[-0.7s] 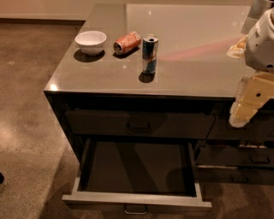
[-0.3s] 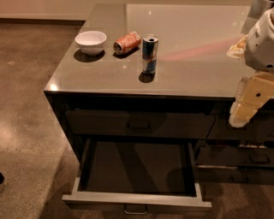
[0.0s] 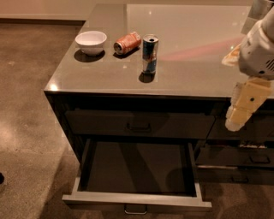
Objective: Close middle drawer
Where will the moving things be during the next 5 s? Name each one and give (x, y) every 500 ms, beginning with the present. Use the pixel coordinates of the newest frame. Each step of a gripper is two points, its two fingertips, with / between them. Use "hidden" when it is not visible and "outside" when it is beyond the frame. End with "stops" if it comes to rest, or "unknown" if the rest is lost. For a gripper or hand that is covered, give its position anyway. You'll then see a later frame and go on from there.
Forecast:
robot gripper: (223, 62)/(232, 128) (219, 100)/(226, 162) (216, 127)/(223, 187) (212, 147)/(217, 202) (200, 165)/(205, 209) (188, 182)/(193, 217) (180, 197)/(186, 217) outside outside outside (166, 217)/(167, 217)

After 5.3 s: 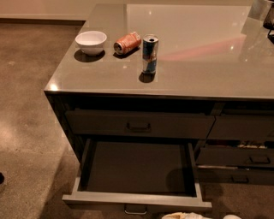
dark gray drawer: (137, 175) (137, 173) (137, 171) (138, 166) (138, 157) (138, 157) (138, 154) (139, 151) (139, 148) stops
robot gripper: (162, 217)/(163, 217) (160, 211)/(161, 214) (158, 205)/(159, 208) (157, 195)/(158, 198) (160, 179)/(160, 181) (158, 178)/(158, 180) (156, 174)/(156, 176) (154, 170)/(154, 172) (153, 163)/(153, 165) (153, 160)/(154, 163) (155, 162)/(156, 164)

